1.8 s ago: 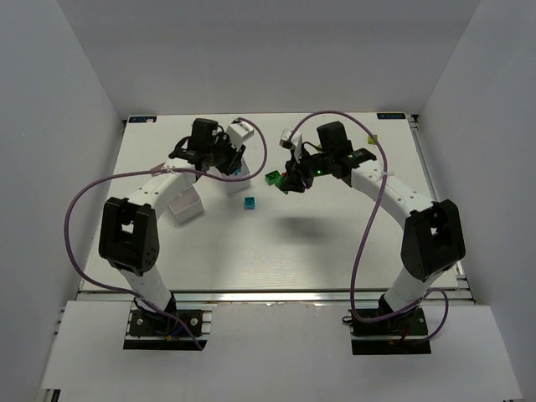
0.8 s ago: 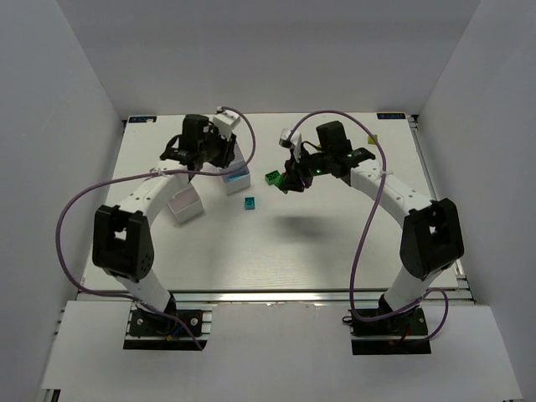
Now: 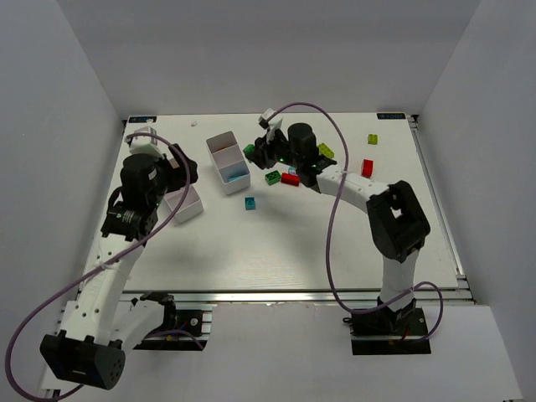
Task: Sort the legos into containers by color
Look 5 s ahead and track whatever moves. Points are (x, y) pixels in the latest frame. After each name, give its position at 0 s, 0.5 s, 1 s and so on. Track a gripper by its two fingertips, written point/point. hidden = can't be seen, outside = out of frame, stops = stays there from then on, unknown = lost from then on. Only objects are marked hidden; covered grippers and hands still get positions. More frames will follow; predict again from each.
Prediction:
green brick: (250, 151) (237, 146) (228, 146) (228, 154) hidden (224, 166) stops
robot's left gripper: (168, 170)/(194, 162) (159, 181)/(186, 171) (159, 183)/(186, 172) (161, 182)/(187, 171) (165, 178)/(190, 165) (175, 183)/(197, 170) (174, 189)/(197, 176) stops
robot's right gripper: (246, 155)/(252, 149) (223, 145)/(230, 140) (223, 148)/(230, 143) (222, 158)/(232, 149) (247, 145)/(254, 133) (282, 180)/(278, 161) (272, 194)/(264, 176) (270, 186)/(265, 169) (269, 187)/(265, 171) (267, 187)/(264, 179) (272, 180)/(271, 171)

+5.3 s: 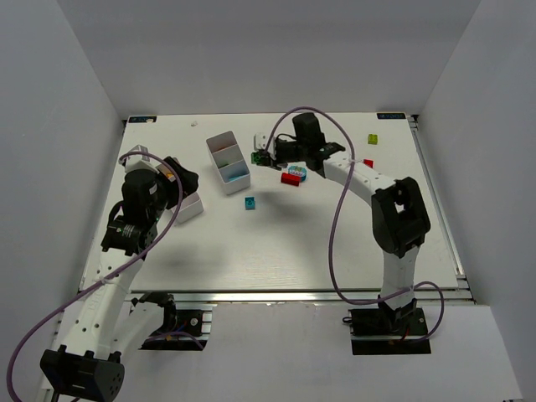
long lime brick: hidden (325, 151) (325, 151) (325, 151) (325, 151) (325, 151) (325, 151) (325, 151) (324, 151) (308, 157) (275, 169)
robot's left gripper: (173, 188)/(195, 174) (170, 187)/(193, 174) (170, 188)/(193, 174) (170, 188)/(193, 174) (174, 185)/(195, 172) (183, 183)/(204, 170) (185, 184)/(205, 171) (185, 187)/(205, 173) (190, 186)/(209, 172) (202, 183)/(219, 169) (211, 178)/(224, 167)
robot's right gripper: (256, 164)/(256, 154) (236, 159)/(236, 150) (230, 160)/(230, 151) (228, 162)/(229, 145) (275, 126)/(283, 116) (349, 136)/(365, 132) (323, 147)/(337, 143) (320, 153)/(334, 148) (322, 154)/(329, 151) (315, 147)/(321, 143) (281, 168)/(283, 160)

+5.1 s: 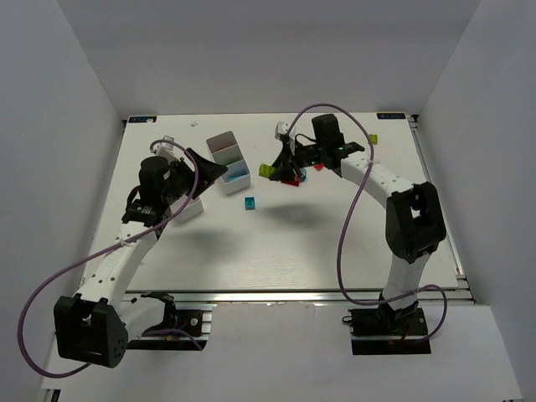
long lime brick: (268, 172) (246, 184) (229, 180) (211, 177) (193, 178) hidden hidden hidden (174, 192) (172, 195) hidden
robot's left gripper: (215, 179)/(227, 168) (223, 186)/(232, 175) (227, 188)/(233, 181) (227, 187)/(231, 184) (183, 175)/(191, 175) (177, 183)/(184, 187) (175, 177)/(181, 182) (173, 179)/(183, 186) (164, 164)/(191, 172) (168, 172)/(196, 171) (169, 176)/(195, 171)
robot's right gripper: (269, 177)/(270, 169) (245, 194)/(245, 185) (232, 192)/(231, 183) (231, 194)/(232, 179) (269, 170)/(269, 170) (290, 155)/(290, 155) (292, 159)/(292, 159) (306, 154)/(312, 147) (344, 138)/(364, 135) (366, 138)/(384, 139) (367, 127)/(380, 129)

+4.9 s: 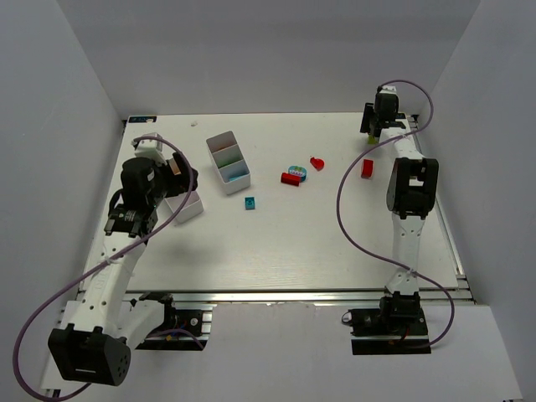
small lime brick: (373, 139) (373, 139) hidden hidden (373, 139) (367, 139) (336, 145) (269, 150) (233, 157) (199, 168) (185, 174)
robot's left gripper: (169, 176)/(196, 171) (169, 176)/(195, 170) (170, 177)/(196, 171) (169, 178)/(195, 172) (166, 179)/(193, 172) (167, 179)/(194, 172) (168, 175)/(194, 167) (165, 173)/(191, 166) (165, 184)/(190, 176) (154, 188)/(180, 176) (153, 192)/(178, 179)
robot's right gripper: (368, 127)/(381, 129) (366, 127)/(379, 130) (363, 136)/(385, 141) (361, 130)/(381, 135) (365, 135)/(380, 140) (366, 136)/(373, 139) (337, 137)/(344, 135) (262, 159)/(263, 150) (231, 163)/(231, 153) (191, 171)/(192, 161) (185, 182)/(187, 173)

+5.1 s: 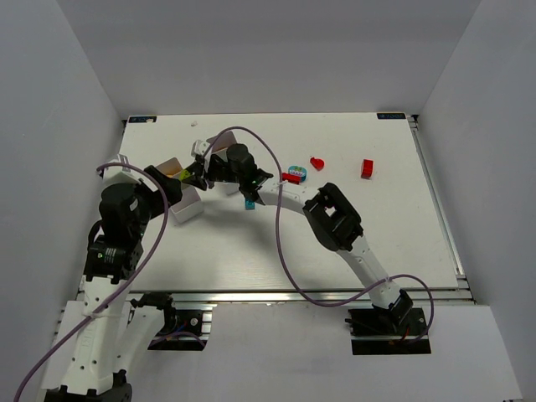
small lime brick: (183, 175) (178, 177) hidden hidden hidden hidden (171, 194) hidden hidden hidden hidden
robot's left gripper: (152, 194)/(177, 180) (153, 195)/(178, 181) (152, 195)/(178, 181) (151, 193)/(175, 179) (175, 183)/(185, 178) (215, 197)/(233, 191) (236, 209)/(257, 206) (241, 199)/(261, 199) (239, 202)/(256, 202) (245, 202)/(255, 202) (246, 186)/(256, 185)
robot's right gripper: (182, 180)/(184, 171) (175, 181)/(178, 172) (175, 188)/(179, 172) (180, 194)/(187, 170) (228, 156)/(230, 150) (286, 158)/(294, 146) (307, 178)/(316, 169) (312, 180)/(322, 171) stops

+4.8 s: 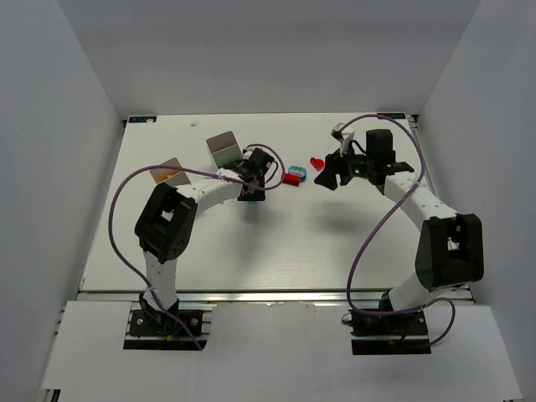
small teal brick: (252, 199) hidden hidden (236, 174) (236, 174) (236, 174) (236, 174) (236, 174) (236, 174) (236, 174) hidden
robot's left gripper: (248, 198)/(258, 198) (234, 167)/(244, 165) (227, 169)/(238, 167) (226, 168)/(242, 165) (227, 170)/(246, 163) (221, 185)/(239, 176) (216, 192)/(235, 182) (216, 195)/(234, 184) (215, 197)/(233, 186) (223, 194)/(239, 182) (244, 193)/(258, 181)
robot's right gripper: (315, 180)/(325, 171) (315, 180)/(325, 171) (315, 180)/(325, 171) (313, 181)/(323, 173) (310, 155)/(324, 151) (300, 170)/(310, 161) (301, 163)/(306, 147) (284, 186)/(290, 170) (290, 181)/(299, 163) (292, 186)/(297, 172) (294, 200)/(296, 185)

